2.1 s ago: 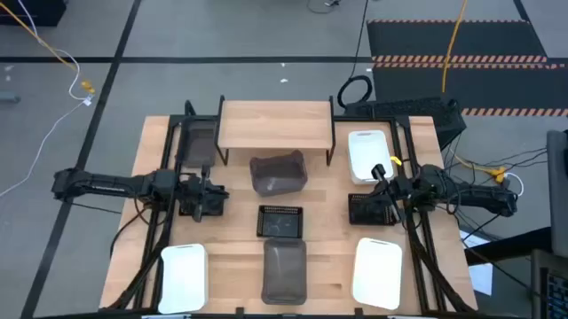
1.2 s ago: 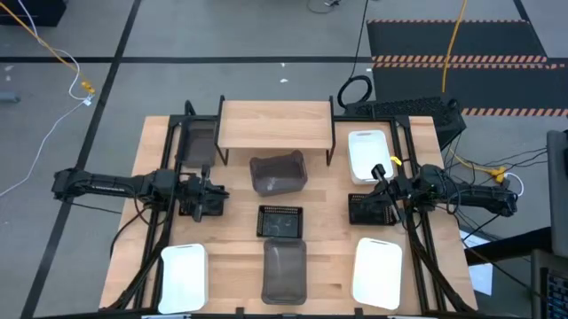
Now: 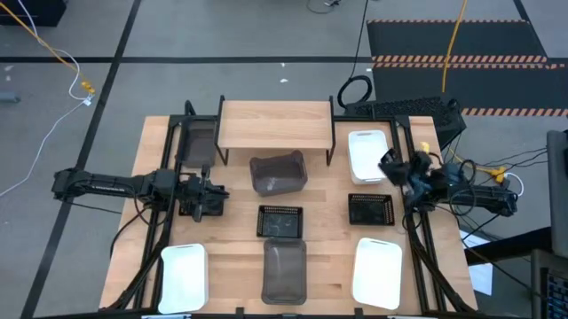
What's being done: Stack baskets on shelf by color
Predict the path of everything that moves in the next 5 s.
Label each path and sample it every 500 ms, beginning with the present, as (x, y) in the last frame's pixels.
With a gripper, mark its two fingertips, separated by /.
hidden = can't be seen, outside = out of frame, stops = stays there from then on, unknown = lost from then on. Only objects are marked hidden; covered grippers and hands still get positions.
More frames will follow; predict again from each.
robot's left gripper: (230, 196)/(230, 198) (230, 188)/(230, 191) (222, 177)/(222, 180) (215, 179)/(214, 181) (207, 167)/(209, 170) (200, 155)/(209, 165) (208, 155)/(215, 164) (202, 159)/(209, 165) (216, 153)/(224, 162) (209, 157)/(217, 168) (196, 155)/(204, 165)
robot's right gripper: (376, 165)/(376, 165) (377, 144)/(377, 144) (369, 145)/(369, 145) (370, 142)/(369, 142) (345, 142)/(345, 137) (335, 148)/(336, 144) (332, 156)/(333, 151) (332, 157)/(332, 152) stops

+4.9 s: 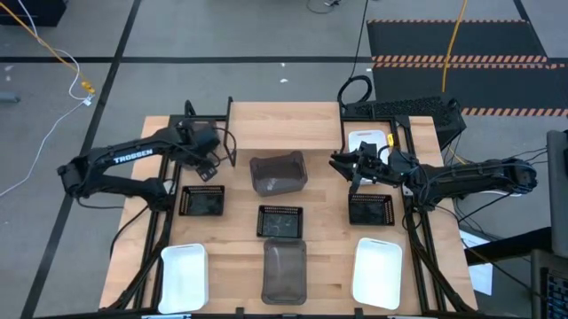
gray plastic basket: (197, 143) (197, 143) (195, 140) (188, 121) (217, 111) (256, 116) (274, 117) (275, 116) (272, 116) (247, 118) (248, 119)
robot's left gripper: (198, 155)/(206, 166) (196, 158)/(204, 167) (196, 159)/(197, 160) (181, 128)/(181, 128) (236, 125)/(236, 125) (257, 135)/(257, 135) (260, 126)/(261, 136) (269, 135)/(267, 144) (259, 136)/(259, 137) (233, 140)/(233, 141) (234, 137)/(235, 141)

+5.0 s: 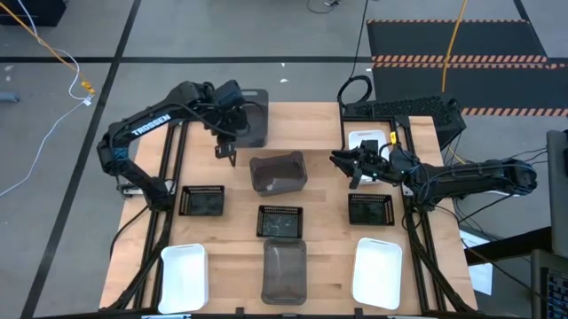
gray plastic basket: (279, 174) (279, 174) (279, 174) (282, 176) (285, 179) (286, 180) (285, 177) (300, 175) (299, 150) (278, 124) (254, 108)
robot's left gripper: (234, 137)/(235, 141) (249, 162)/(245, 172) (251, 191)/(247, 195) (261, 186)/(256, 191) (262, 189)/(257, 194) (259, 186)/(255, 191) (259, 186)/(254, 189) (271, 194)/(271, 195) (289, 183)/(289, 184) (272, 113)/(273, 114) (256, 96)/(256, 96)
robot's right gripper: (330, 156)/(331, 152) (330, 157)/(331, 153) (333, 166)/(333, 162) (335, 177)/(336, 173) (336, 178)/(337, 173) (336, 178)/(337, 173) (337, 177)/(337, 173) (337, 176)/(338, 171) (339, 171)/(340, 166) stops

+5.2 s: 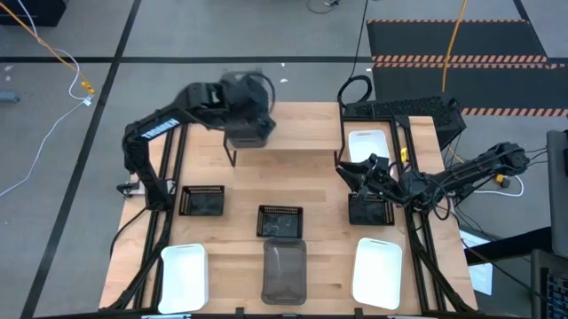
gray plastic basket: (244, 102) (246, 112) stops
gray plastic basket: (285, 271) (285, 271) (285, 271) (285, 271) (285, 271) (285, 271) (286, 272) (288, 273) (270, 223) (240, 138) (242, 125)
robot's left gripper: (259, 107)/(260, 107) (264, 118)/(264, 119) (263, 112)/(271, 122) (277, 176)/(274, 187) (279, 249)/(275, 266) (304, 297)/(302, 317) (301, 296)/(301, 314) (298, 299)/(298, 307) (294, 282)/(294, 282) (245, 147)/(245, 147) (250, 113)/(251, 113)
robot's right gripper: (337, 168)/(339, 163) (336, 164)/(339, 159) (336, 162)/(338, 157) (337, 160)/(339, 157) (332, 178)/(333, 174) (331, 201)/(331, 196) (333, 209)/(333, 204) (333, 208)/(333, 203) (333, 208)/(333, 202) (332, 193)/(333, 188) (332, 175)/(335, 171)

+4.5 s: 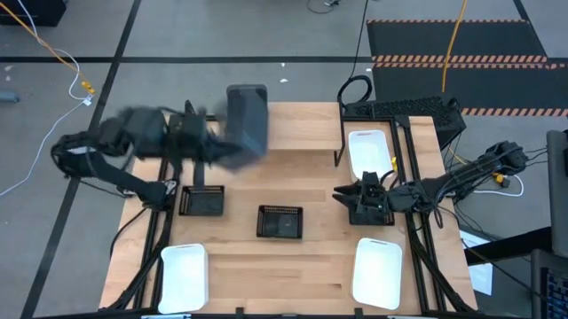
gray plastic basket: (240, 138) (242, 125) (244, 112) (246, 103) (248, 112) stops
robot's left gripper: (245, 147)/(245, 147) (250, 113)/(251, 113) (253, 118)/(253, 118) (257, 127)/(257, 127) (254, 120)/(255, 126) (251, 134)/(252, 144) (253, 165)/(255, 174) (269, 169)/(270, 179) (283, 179)/(285, 188) (295, 198)/(299, 207) (293, 209)/(297, 217)
robot's right gripper: (332, 193)/(333, 188) (332, 175)/(335, 171) (331, 176)/(333, 172) (330, 178)/(332, 174) (330, 177)/(332, 174) (329, 185)/(330, 180) (329, 190)/(331, 184) (343, 250)/(346, 245) (386, 304)/(388, 297) (385, 315)/(384, 304) (384, 314)/(383, 303)

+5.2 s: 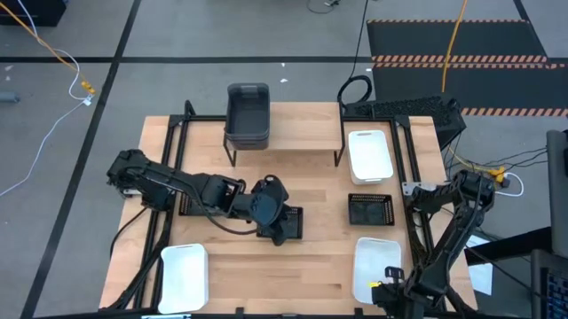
white plastic basket: (377, 272) (358, 261) (311, 153) (298, 114) stops
robot's left gripper: (292, 209)/(297, 217) (274, 185)/(277, 194) (234, 159)/(238, 168) (224, 149)/(229, 158) (223, 136)/(228, 145) (224, 135)/(230, 143) (231, 130)/(237, 138) (237, 131)/(242, 139) (240, 138)/(246, 145) (233, 220)/(234, 230) (197, 312)/outside
robot's right gripper: (388, 313)/(387, 308) (377, 292)/(377, 292) (323, 186)/(323, 186) (308, 142)/(308, 142) (303, 144)/(303, 144) (307, 139)/(307, 131) (368, 171)/(368, 163) (379, 185)/(378, 177) (377, 179)/(377, 172) (343, 164)/(345, 156) (327, 158)/(328, 150)

